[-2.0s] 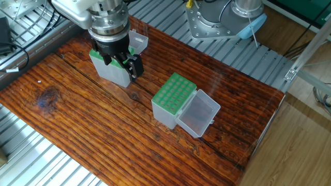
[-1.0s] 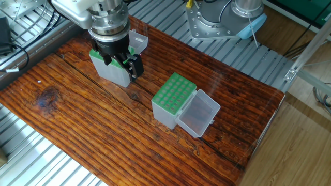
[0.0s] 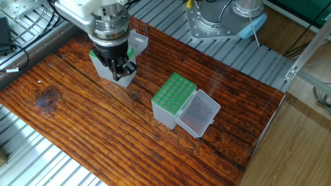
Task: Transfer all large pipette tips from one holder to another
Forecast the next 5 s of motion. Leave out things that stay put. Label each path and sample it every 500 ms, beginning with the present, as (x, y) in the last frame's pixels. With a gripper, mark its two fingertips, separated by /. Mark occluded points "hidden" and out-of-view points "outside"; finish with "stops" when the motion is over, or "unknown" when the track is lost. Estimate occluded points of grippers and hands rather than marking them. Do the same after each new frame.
gripper: (119, 78)/(119, 78) (118, 78)/(118, 78) (117, 78)/(116, 78) (118, 70)/(117, 70) (115, 63)/(110, 62) (121, 63)/(107, 58) (119, 64)/(107, 60) (118, 64)/(107, 60) stops

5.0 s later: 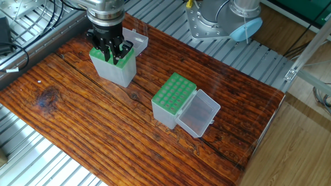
gripper: (117, 63)/(109, 60) (120, 62)/(111, 59) (121, 61)/(112, 58) (121, 61)/(113, 58) (120, 60)/(112, 57) (120, 60)/(112, 58) (119, 61)/(112, 58) (119, 61)/(113, 58) (116, 59)/(114, 58) (115, 58)/(115, 58) (114, 56)/(114, 56)

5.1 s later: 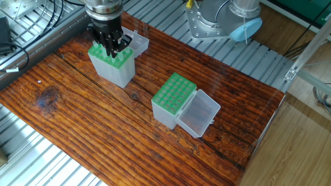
large translucent pipette tip: (114, 65) (114, 63) (114, 60) (115, 58) (115, 56) (115, 54) (114, 52) (114, 50) (115, 48) (116, 46) (117, 44)
gripper: (113, 55)/(113, 55) (113, 52)/(112, 52) (113, 48)/(113, 48) (113, 44)/(113, 44) (113, 41)/(113, 41) (113, 40)/(112, 40) (112, 37)/(112, 37) (112, 34)/(112, 34) (114, 31)/(114, 31) (115, 29)/(114, 28) (116, 25)/(115, 25)

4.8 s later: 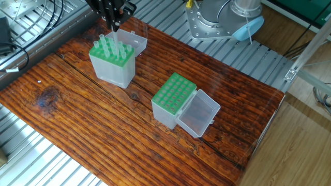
large translucent pipette tip: (116, 45) (118, 43) (125, 45) (136, 53) (144, 57) (156, 55) (168, 55) (174, 54) (176, 56) (178, 57) (178, 58)
gripper: (115, 28)/(115, 27) (117, 24)/(116, 24) (124, 24)/(124, 24) (137, 36)/(136, 36) (147, 40)/(146, 40) (159, 36)/(159, 36) (172, 37)/(172, 37) (178, 36)/(177, 36) (182, 36)/(181, 36) (182, 39)/(181, 38) (181, 40)/(181, 40)

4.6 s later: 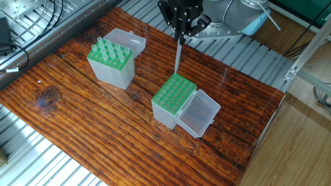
large translucent pipette tip: (178, 57) (178, 58) (179, 59) (179, 59) (179, 59) (179, 61) (179, 61) (178, 62) (179, 62) (179, 62) (177, 73)
gripper: (182, 39)/(181, 39) (181, 41)/(181, 41) (182, 42)/(182, 42) (183, 42)/(183, 42) (183, 42)/(183, 42) (183, 43)/(183, 42) (183, 44)/(182, 43) (183, 44)/(181, 43) (183, 44)/(180, 42) (186, 45)/(179, 42) (187, 46)/(179, 42)

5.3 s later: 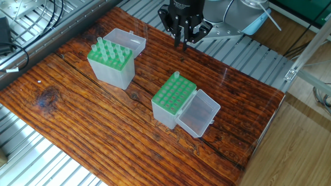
gripper: (187, 46)/(178, 42) (184, 45)/(175, 41) (161, 42)/(152, 39) (136, 49)/(127, 47) (125, 57)/(116, 55) (118, 63)/(109, 61) (122, 63)/(112, 62) (127, 59)/(117, 57) (126, 58)/(116, 57) (126, 60)/(116, 59) (127, 60)/(117, 60)

